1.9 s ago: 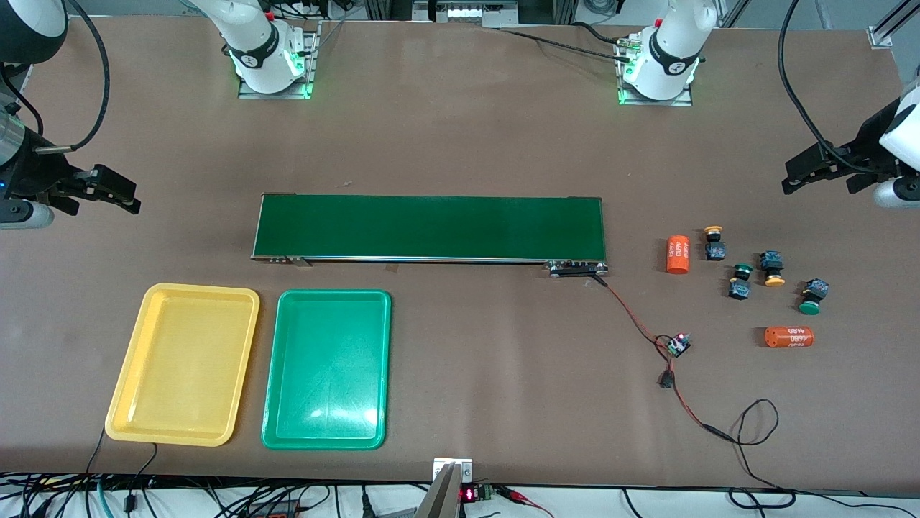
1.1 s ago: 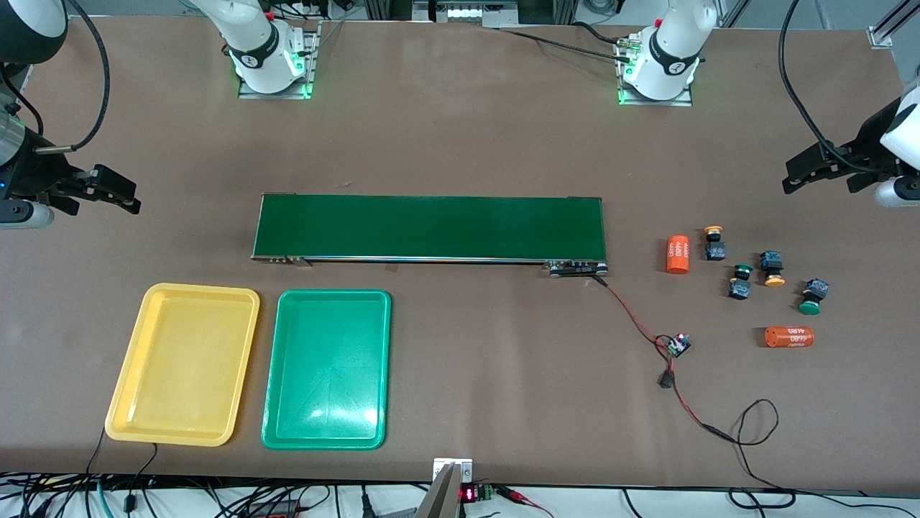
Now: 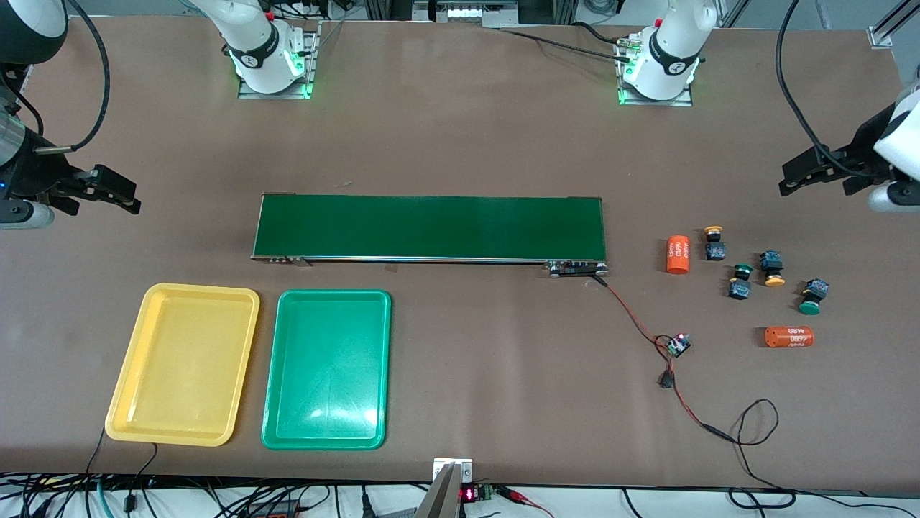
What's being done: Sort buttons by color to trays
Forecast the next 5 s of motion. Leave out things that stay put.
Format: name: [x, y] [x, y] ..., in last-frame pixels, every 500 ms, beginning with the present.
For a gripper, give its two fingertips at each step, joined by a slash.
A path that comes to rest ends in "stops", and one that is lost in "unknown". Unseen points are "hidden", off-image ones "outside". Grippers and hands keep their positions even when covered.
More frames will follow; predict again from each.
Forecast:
robot's left gripper: [783, 190]/[841, 190] [735, 230]/[785, 230] [733, 246]/[781, 252] [739, 242]/[782, 260] [746, 241]/[782, 268] [728, 246]/[759, 275] [715, 244]/[749, 265] [705, 242]/[741, 258] [699, 228]/[719, 263] [694, 230]/[718, 262] [682, 242]/[717, 258]
robot's right gripper: [80, 210]/[136, 209] [80, 211]/[137, 209] [82, 211]/[138, 209] [91, 214]/[147, 211] [91, 214]/[147, 212] [96, 215]/[152, 213] [106, 219]/[161, 216] stops

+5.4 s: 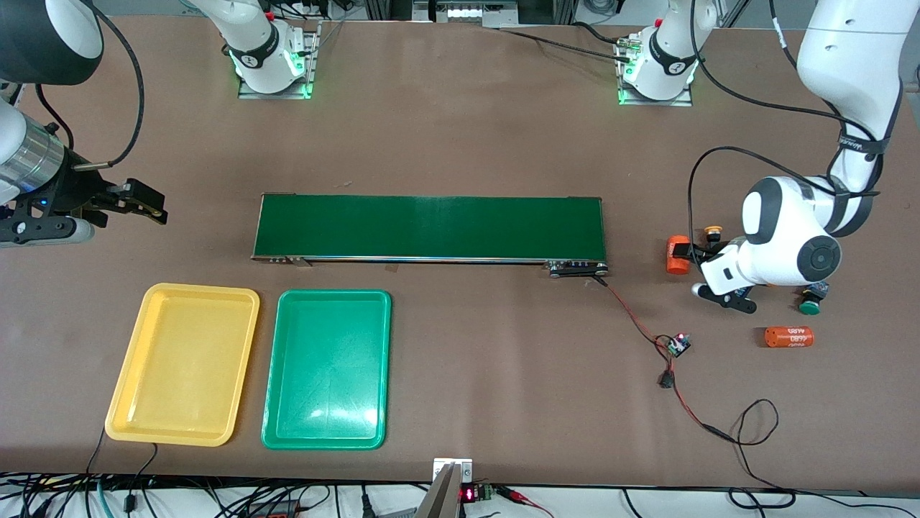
orange cylinder: [677, 255] [677, 255] [677, 255] [677, 255] [677, 255] [675, 256] [643, 246] [593, 228] [576, 223] [573, 227] [569, 227]
robot's left gripper: [675, 254]/[709, 266] [665, 251]/[699, 258] [664, 250]/[699, 254] [662, 252]/[696, 256] [667, 253]/[685, 255] [672, 252]/[690, 260] [641, 236]/[655, 253] [588, 217]/[594, 237] [570, 213]/[574, 233] [579, 219]/[580, 239] [572, 216]/[572, 236]

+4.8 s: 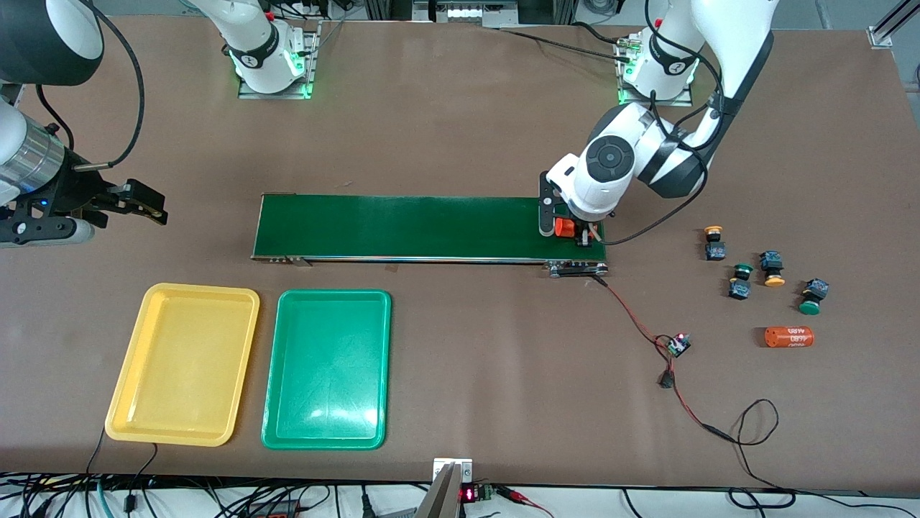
orange cylinder: [571, 227] [566, 226] [562, 224] [556, 224] [549, 224] [543, 224] [537, 224] [531, 224] [525, 224] [519, 223] [513, 223]
robot's left gripper: [575, 218]/[576, 237] [570, 208]/[570, 238] [587, 183]/[591, 223] [661, 204]/[679, 244] [692, 220]/[722, 252] [695, 231]/[732, 245] [710, 240]/[746, 247] [700, 241]/[735, 246] [702, 245]/[736, 249] [693, 243]/[726, 247] [698, 245]/[713, 247]

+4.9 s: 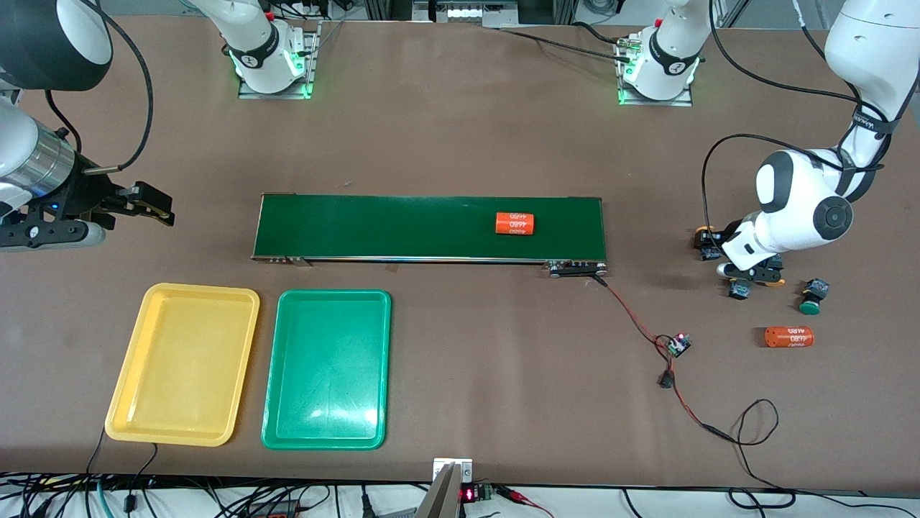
orange cylinder: [515, 223] [507, 223] [502, 223] [496, 223] [490, 223] [484, 223] [478, 223] [472, 223] [466, 223] [461, 223] [455, 223]
yellow-capped push button: [709, 243] [712, 249] [700, 243] [650, 232] [603, 225] [577, 225] [573, 227] [569, 227] [565, 227] [559, 227] [553, 227]
robot's left gripper: [695, 244]/[715, 247] [702, 250]/[717, 252] [692, 248]/[709, 253] [644, 237]/[660, 243] [595, 226]/[610, 232] [566, 224]/[581, 229] [565, 226]/[586, 234] [565, 228]/[601, 240] [629, 250]/[665, 254] [687, 258]/[725, 258] [710, 274]/[748, 278]
robot's right gripper: [116, 225]/[170, 221] [116, 225]/[170, 221] [116, 225]/[170, 221] [117, 225]/[171, 221] [117, 225]/[171, 221] [116, 225]/[171, 221] [113, 225]/[167, 221] [111, 224]/[165, 221] [106, 215]/[161, 212] [101, 206]/[156, 202] [108, 180]/[162, 176]

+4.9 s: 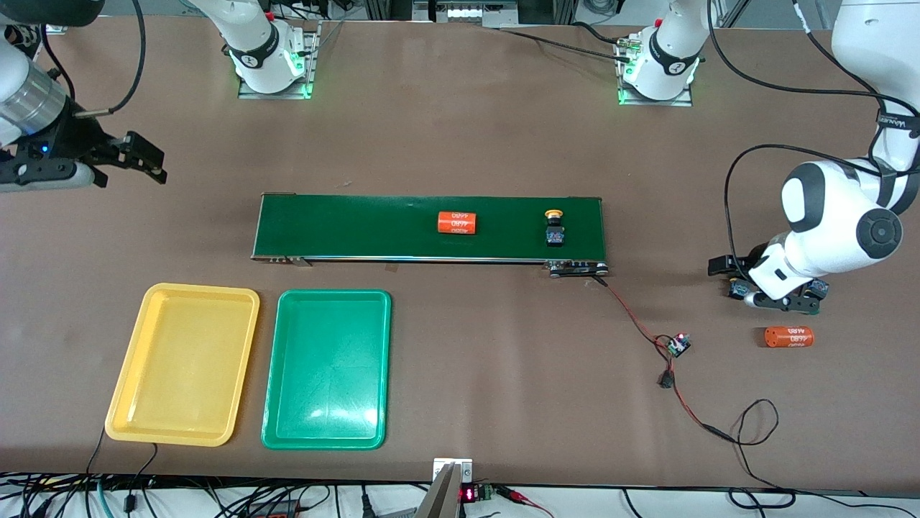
orange cylinder: [456, 223] [450, 223] [444, 223] [438, 223] [432, 223] [427, 223] [422, 222] [416, 222] [411, 222] [406, 222] [401, 222]
yellow-capped push button: [553, 227] [548, 227] [542, 227] [536, 227] [531, 227] [526, 227] [520, 227] [515, 227] [510, 227] [505, 227] [499, 227]
green-capped push button: [740, 281] [740, 281] [740, 281] [740, 281] [740, 281] [740, 281] [740, 281] [743, 278] [734, 271] [705, 265] [684, 260]
robot's left gripper: [710, 272]/[747, 276] [710, 279]/[747, 285] [716, 279]/[754, 285] [719, 282]/[755, 287] [722, 283]/[759, 290] [723, 285]/[761, 294] [722, 284]/[754, 293] [730, 287]/[746, 291] [725, 275]/[743, 280] [692, 270]/[709, 274] [671, 266]/[689, 269]
robot's right gripper: [108, 183]/[162, 180] [121, 163]/[172, 159] [152, 167]/[198, 161] [194, 176]/[239, 171] [204, 180]/[249, 175] [212, 183]/[257, 178] stops

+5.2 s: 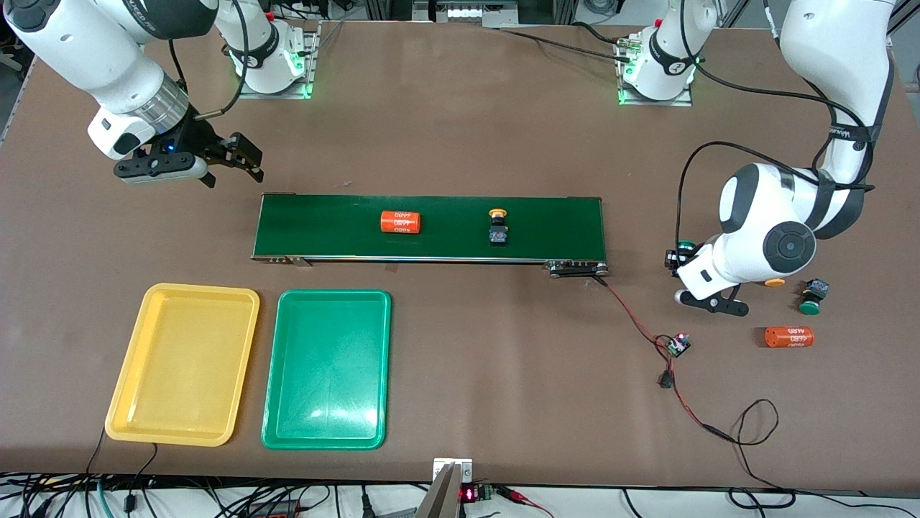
orange cylinder: [400, 222] [394, 222] [388, 222] [382, 222] [377, 222] [372, 222] [366, 222] [360, 222] [354, 222] [348, 222] [342, 222]
yellow-capped push button: [497, 227] [492, 226] [487, 226] [482, 226] [476, 226] [470, 226] [464, 226] [458, 226] [452, 226] [446, 226] [439, 226]
green-capped push button: [681, 259] [671, 255] [617, 242] [594, 237] [585, 237] [578, 236] [574, 236] [569, 236] [563, 235] [557, 235] [550, 235]
robot's left gripper: [671, 265]/[688, 269] [660, 261]/[677, 264] [604, 248]/[621, 250] [582, 242]/[598, 243] [575, 244]/[591, 245] [569, 243]/[585, 244] [561, 235]/[594, 238] [620, 241]/[661, 239] [681, 264]/[720, 265] [726, 279]/[762, 298] [764, 295]/[797, 328]
robot's right gripper: [214, 184]/[258, 179] [214, 184]/[258, 179] [214, 184]/[259, 179] [215, 184]/[259, 179] [233, 180]/[277, 176] [244, 183]/[288, 181] [259, 183]/[303, 183] [279, 189]/[322, 189] [300, 192]/[341, 193] [316, 193]/[358, 196] [338, 192]/[378, 196]

